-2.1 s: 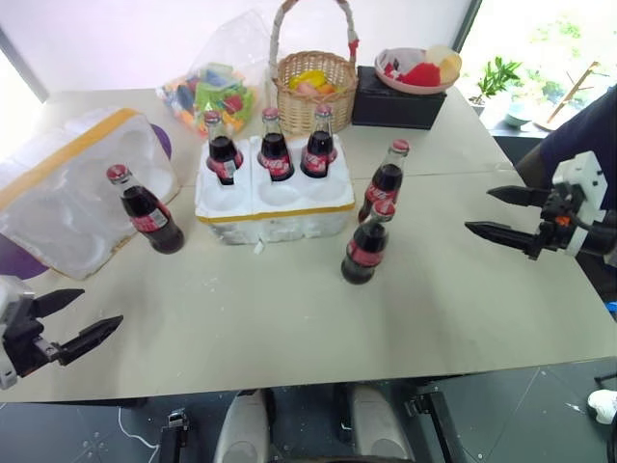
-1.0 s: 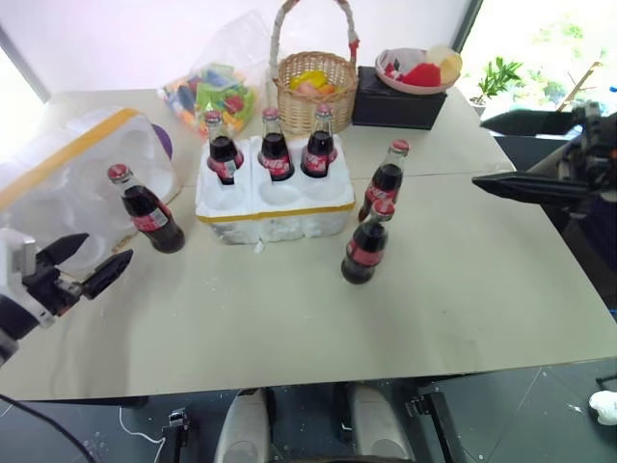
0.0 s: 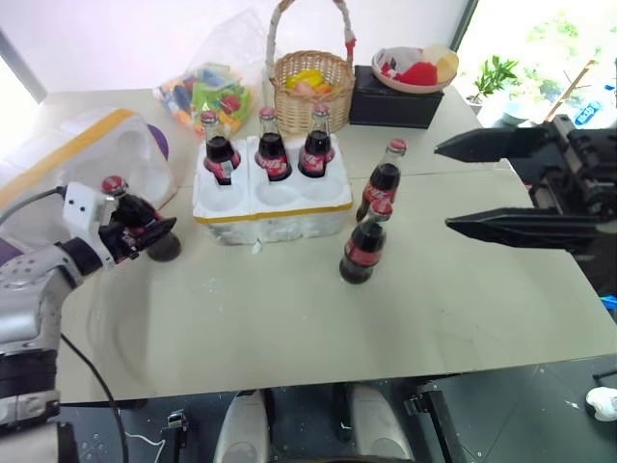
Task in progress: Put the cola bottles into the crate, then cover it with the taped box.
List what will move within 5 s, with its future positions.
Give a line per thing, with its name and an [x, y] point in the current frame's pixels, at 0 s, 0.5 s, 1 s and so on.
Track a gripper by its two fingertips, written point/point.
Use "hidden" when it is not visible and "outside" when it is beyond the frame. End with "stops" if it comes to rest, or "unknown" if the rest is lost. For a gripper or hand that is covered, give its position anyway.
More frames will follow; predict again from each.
glass cola bottle: [144, 221] [178, 172] [211, 152] [228, 182] [222, 181] stops
glass cola bottle: [366, 246] [366, 246] [366, 246] [366, 246] [366, 246] [370, 240] [387, 212] [361, 113] [273, 161] [277, 177] [277, 177]
left gripper: [141, 204]/[176, 219] [188, 161]/[214, 176] [221, 142]/[246, 161] [235, 159]/[258, 189] [233, 139]/[248, 183] [256, 209]/[267, 255] [249, 200]/[264, 245] [212, 192]/[235, 231] [207, 184]/[234, 225] [214, 176]/[240, 216] [233, 175]/[255, 216]
right gripper: [434, 150]/[444, 223] [432, 150]/[432, 216] [436, 156]/[428, 215] [449, 179]/[432, 228] [462, 224]/[437, 256] [401, 226]/[376, 250] [389, 202]/[364, 229] [339, 116]/[318, 137] [264, 156]/[250, 183] [296, 171]/[278, 205] [389, 194]/[359, 219]

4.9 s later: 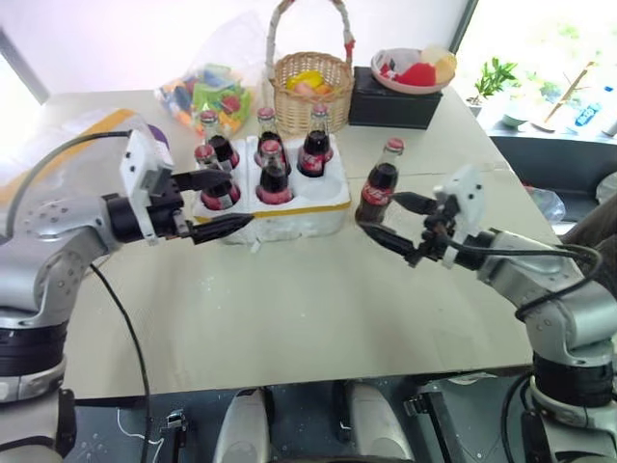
glass cola bottle: [383, 187] [383, 187] [370, 178] [349, 163] [331, 165] [326, 174] stops
white foam box with yellow tape: [81, 191] [81, 191] [81, 191] [81, 191] [81, 191] [81, 191] [81, 191] [81, 191] [94, 178] [161, 54] [232, 51]
left gripper: [231, 176]/[254, 217] [240, 172]/[262, 213] [237, 175]/[259, 216] [230, 174]/[254, 215] [202, 176]/[227, 216] [89, 185]/[120, 224] outside [19, 247]/[27, 260] [34, 220]/[44, 231] [61, 68]/[68, 81] [121, 54]/[125, 66]
right gripper: [390, 197]/[359, 224] [385, 183]/[360, 202] [361, 172]/[341, 188] [336, 161]/[318, 177] [333, 159]/[315, 180] [389, 134]/[364, 167] [415, 138]/[396, 176] [441, 139]/[414, 175] [443, 153]/[417, 193] [438, 151]/[411, 189] [437, 154]/[409, 189]

